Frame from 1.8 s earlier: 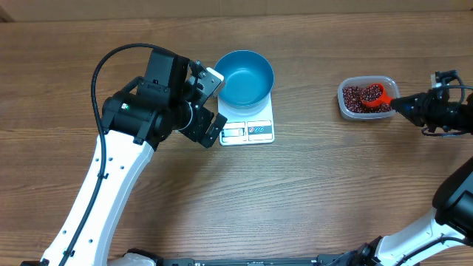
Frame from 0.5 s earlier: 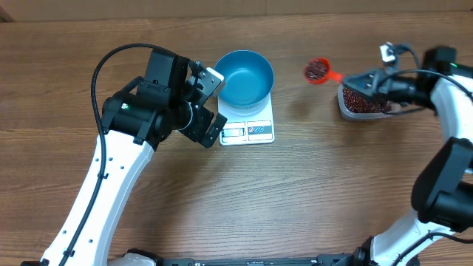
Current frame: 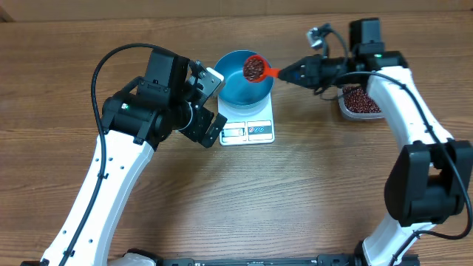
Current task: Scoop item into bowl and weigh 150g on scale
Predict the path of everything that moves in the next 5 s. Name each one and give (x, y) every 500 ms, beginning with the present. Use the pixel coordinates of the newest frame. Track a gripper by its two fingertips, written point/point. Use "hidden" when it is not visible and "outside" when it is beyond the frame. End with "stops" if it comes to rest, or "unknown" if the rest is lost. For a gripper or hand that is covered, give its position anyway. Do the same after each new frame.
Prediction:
red measuring scoop: (259, 69) (256, 71) (256, 70) (254, 71) (248, 69) (243, 71) hidden (362, 36) (367, 60) (375, 100) (373, 107)
robot's right gripper: (278, 76)/(278, 76) (270, 76)/(270, 76) (265, 79)/(265, 79) (262, 82)/(262, 82) (257, 81)/(257, 81) (256, 82)/(256, 82) (258, 83)/(259, 83) (305, 57)/(305, 57) (377, 92)/(377, 92) (374, 104)/(374, 104) (359, 106)/(359, 106)

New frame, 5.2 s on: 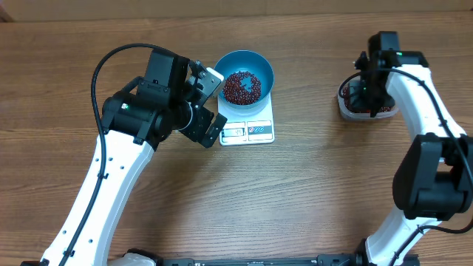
red measuring scoop: (372, 106) (372, 103) (368, 102) (366, 101) (366, 101) (366, 102) (366, 102) (368, 100) (371, 98) (361, 95) (334, 88)
robot's right gripper: (359, 106)/(359, 106) (366, 103)/(366, 103) (362, 104)/(362, 104) (367, 104)/(367, 104) (368, 106)/(368, 106) (371, 111)/(371, 111) (374, 109)/(374, 109) (379, 108)/(379, 108) (385, 105)/(385, 105) (384, 108)/(384, 108) (376, 102)/(376, 102)

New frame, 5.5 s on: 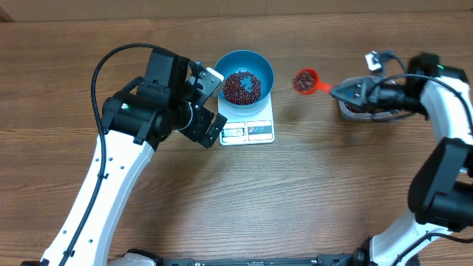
red measuring scoop: (310, 82) (264, 69) (252, 70) (253, 70) (254, 69) (254, 70) (254, 72) (253, 74) (253, 75) (249, 74) (251, 62)
robot's right gripper: (328, 91)/(328, 91) (282, 72)/(282, 72) (262, 76)/(262, 76) (265, 77)/(265, 77) (265, 76)/(265, 76) (265, 79)/(265, 79) (264, 79)/(264, 79) (264, 80)/(264, 80) (264, 81)/(264, 81) (258, 85)/(258, 85) (262, 75)/(262, 75)

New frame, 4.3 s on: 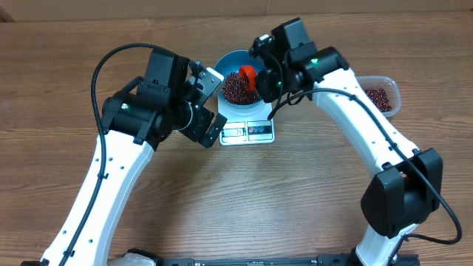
red measuring scoop: (249, 77) (250, 68) (252, 62) (252, 65) hidden hidden (381, 101) (384, 106) (383, 103) (377, 105) (370, 103)
robot's right gripper: (259, 86)/(259, 85) (260, 81)/(260, 80) (263, 73)/(263, 73) (264, 73)/(264, 73) (268, 74)/(269, 74) (364, 79)/(364, 79) (381, 99)/(381, 99) (386, 102)/(386, 102) (386, 99)/(386, 99) (376, 104)/(376, 104) (359, 103)/(359, 103)

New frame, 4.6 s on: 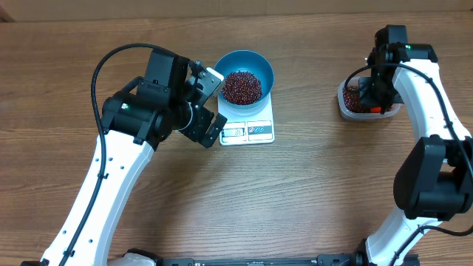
red measuring scoop: (376, 106) (369, 102) (362, 99) (358, 97) (359, 98) (359, 98) (359, 99) (359, 100) (359, 101) (361, 100) (365, 98)
robot's right gripper: (373, 104)/(373, 104) (356, 102)/(357, 102) (352, 100)/(352, 100) (358, 99)/(358, 99) (361, 102)/(361, 102) (356, 108)/(356, 108) (359, 108)/(359, 108) (358, 109)/(358, 109) (362, 110)/(362, 110) (369, 110)/(369, 110) (377, 110)/(377, 110)

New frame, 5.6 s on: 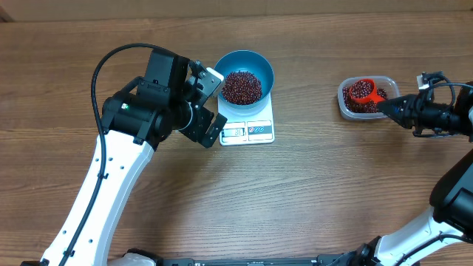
red measuring scoop: (365, 92) (364, 89) (316, 78) (267, 67) (265, 70) (253, 69) (255, 73) stops
robot's right gripper: (378, 107)/(378, 107) (375, 104)/(375, 104) (336, 91)/(336, 91) (279, 78)/(279, 78) (277, 84)/(277, 84) (265, 83)/(265, 83) (263, 87)/(263, 87) stops

